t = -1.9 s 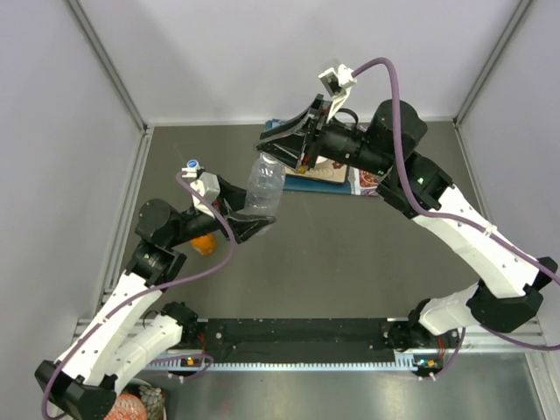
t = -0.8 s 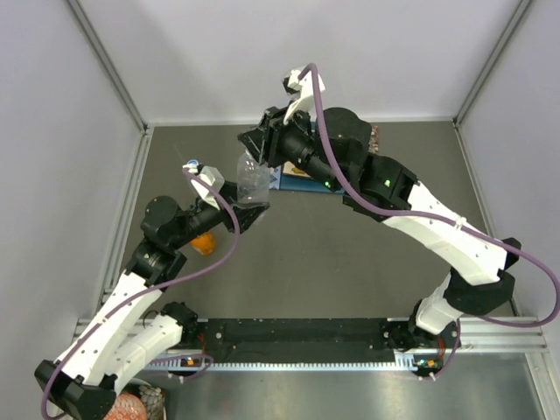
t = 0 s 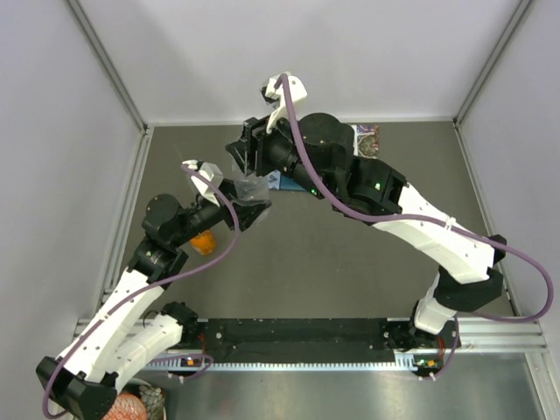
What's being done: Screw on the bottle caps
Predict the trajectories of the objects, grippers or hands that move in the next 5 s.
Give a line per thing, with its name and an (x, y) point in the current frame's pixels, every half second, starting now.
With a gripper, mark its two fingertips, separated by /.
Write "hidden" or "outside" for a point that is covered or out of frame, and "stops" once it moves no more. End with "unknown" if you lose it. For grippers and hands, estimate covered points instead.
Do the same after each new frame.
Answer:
clear plastic bottle: (251, 182) (253, 187) (257, 197) (259, 207) (259, 213) (258, 214) (257, 215) (258, 215) (258, 214) (259, 203) (259, 193)
robot's left gripper: (257, 186)/(269, 199) (260, 187)/(271, 202) (268, 193)/(274, 211) (277, 214)/(276, 235) (278, 219)/(276, 241) (277, 220)/(274, 243) (277, 219)/(274, 242) (277, 219)/(275, 241) (277, 217)/(275, 239) (275, 209)/(277, 229) (269, 197)/(277, 214)
robot's right gripper: (227, 147)/(243, 139) (222, 155)/(248, 139) (267, 163)/(290, 130) (257, 198)/(249, 157) (248, 194)/(236, 156) (247, 184)/(233, 155) (248, 185)/(237, 168) (244, 181)/(237, 170) (242, 180)/(236, 169) (241, 174)/(238, 163) (242, 159)/(244, 150)

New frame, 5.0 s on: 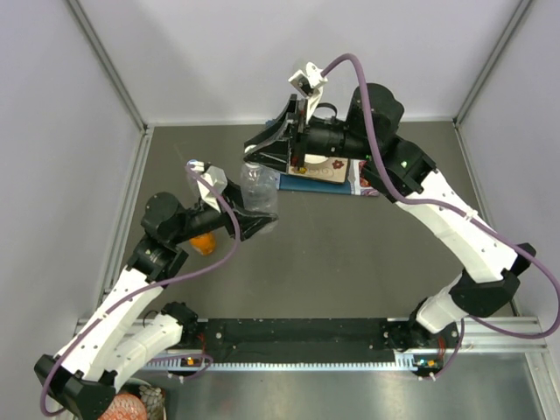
clear plastic bottle: (259, 192) (243, 179) (228, 166) (243, 195) (259, 225) (259, 226) (260, 227) (258, 213) (256, 197) (254, 190) (251, 189)
white bottle cap: (252, 153) (235, 144) (217, 135) (232, 158) (246, 182) (248, 183) (248, 184) (247, 171) (246, 156) (245, 150) (243, 148)
robot's left gripper: (268, 196)/(276, 213) (255, 185)/(268, 198) (235, 172)/(252, 181) (264, 186)/(272, 204) (281, 234)/(275, 254) (282, 237)/(275, 257) (282, 235)/(276, 255) (281, 225)/(280, 245) (269, 201)/(277, 216) (256, 192)/(268, 204) (255, 190)/(267, 204)
robot's right gripper: (241, 158)/(244, 149) (233, 147)/(242, 141) (225, 164)/(243, 155) (264, 166)/(280, 147) (256, 194)/(250, 165) (239, 191)/(232, 174) (237, 193)/(233, 184) (244, 184)/(242, 175) (241, 158)/(247, 151) (234, 147)/(244, 142) (225, 154)/(252, 140)

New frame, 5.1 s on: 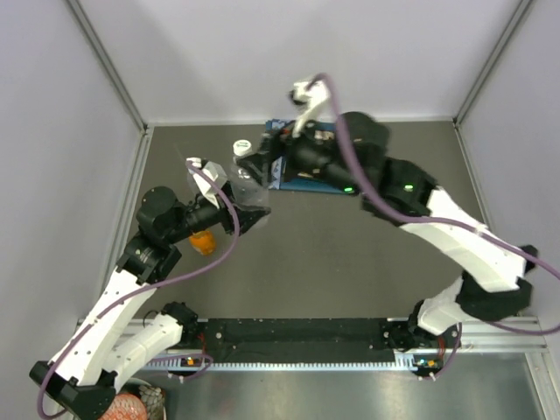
clear plastic bottle: (250, 188) (260, 218) (262, 229) (262, 226) (264, 225) (265, 224) (265, 224) (265, 224) (264, 224) (263, 227) (260, 233)
robot's left gripper: (259, 192)/(270, 208) (277, 228)/(276, 249) (274, 235)/(275, 254) (268, 229)/(273, 247) (266, 232)/(272, 249) (267, 230)/(272, 247) (267, 230)/(272, 247) (266, 230)/(272, 247) (266, 230)/(272, 247) (266, 230)/(271, 247) (264, 235)/(268, 255)
robot's right gripper: (239, 157)/(266, 139) (257, 186)/(255, 158) (318, 155)/(328, 152) (351, 152)/(362, 155) (355, 152)/(367, 153) (352, 157)/(366, 157) (355, 158)/(369, 160) (354, 160)/(366, 162) (354, 164)/(364, 165) (357, 165)/(362, 165) (360, 156)/(365, 156)

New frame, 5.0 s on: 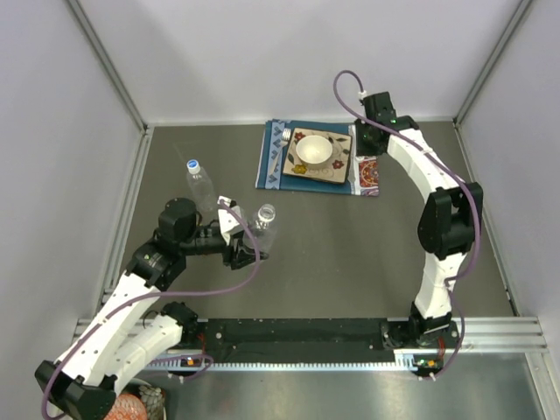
clear plastic bottle: (260, 234) (262, 234) (263, 234) (263, 233) (263, 233) (263, 232) (263, 232) (263, 232) (261, 234) (260, 239) (260, 248)
robot's left gripper: (264, 236)/(268, 255) (265, 238)/(269, 257) (266, 238)/(269, 257) (265, 238)/(269, 256) (265, 238)/(269, 256) (265, 238)/(269, 256) (265, 238)/(269, 256) (265, 238)/(269, 256) (265, 237)/(269, 256) (262, 244)/(266, 262) (260, 250)/(264, 269)
robot's right gripper: (359, 155)/(365, 155) (353, 155)/(365, 153) (350, 154)/(365, 151) (351, 158)/(364, 157) (355, 155)/(368, 155) (354, 158)/(367, 157) (354, 157)/(365, 157) (355, 160)/(365, 159) (357, 160)/(364, 160) (360, 167)/(367, 167) (337, 168)/(345, 166)

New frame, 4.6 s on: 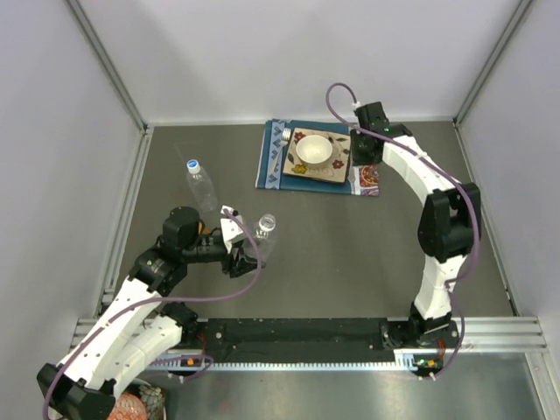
clear plastic bottle: (260, 241) (260, 250) (261, 254) (261, 258) (260, 260) (260, 260) (260, 257) (259, 252) (255, 246) (251, 240) (249, 238)
white bottle cap: hidden hidden (297, 200) (283, 226) (275, 237) (273, 239) (272, 237) (270, 231) (266, 224) (261, 217) (258, 215)
robot's left gripper: (261, 246)/(266, 264) (260, 252)/(263, 271) (262, 257)/(264, 276) (261, 261)/(261, 280) (260, 262)/(261, 282) (261, 262)/(261, 282) (260, 261)/(261, 280) (257, 254)/(261, 273) (254, 248)/(260, 266) (248, 236)/(257, 253) (246, 233)/(256, 250)
robot's right gripper: (356, 165)/(363, 164) (328, 170)/(334, 167) (299, 205)/(301, 198) (282, 236)/(283, 227) (278, 242)/(279, 233) (276, 245)/(277, 236) (275, 243)/(276, 234) (273, 238)/(275, 229) (268, 230)/(271, 223) (263, 221)/(268, 214) (261, 219)/(267, 212)

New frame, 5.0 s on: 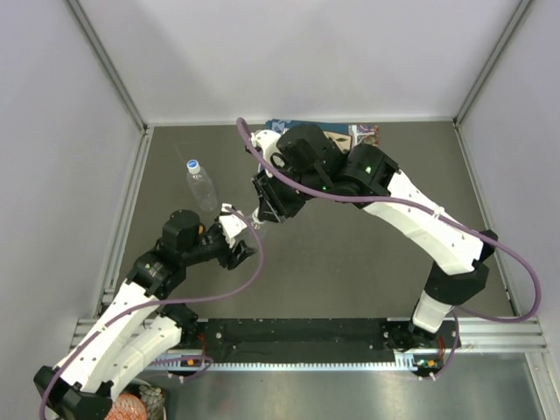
clear plastic bottle: (249, 238) (244, 229) (250, 227) (255, 235) (255, 238) (256, 233) (257, 230) stops
white bottle cap: (258, 215) (248, 211) (248, 197) (244, 202) (246, 204) (247, 200) (251, 200) (253, 202) (253, 200) (251, 197) (249, 194)
robot's left gripper: (246, 233)/(256, 250) (250, 227)/(260, 244) (260, 225)/(267, 243) (275, 241)/(272, 262) (274, 244)/(271, 264) (276, 237)/(273, 258) (275, 231)/(273, 252) (274, 233)/(273, 254) (273, 231)/(272, 253) stops
robot's right gripper: (260, 219)/(267, 211) (254, 230)/(269, 213) (289, 237)/(304, 201) (269, 196)/(260, 151) (262, 186)/(238, 150) (259, 192)/(235, 163) (248, 197)/(228, 175) (250, 202)/(232, 182) (255, 194)/(235, 171) (251, 208)/(231, 186) (249, 209)/(235, 194)

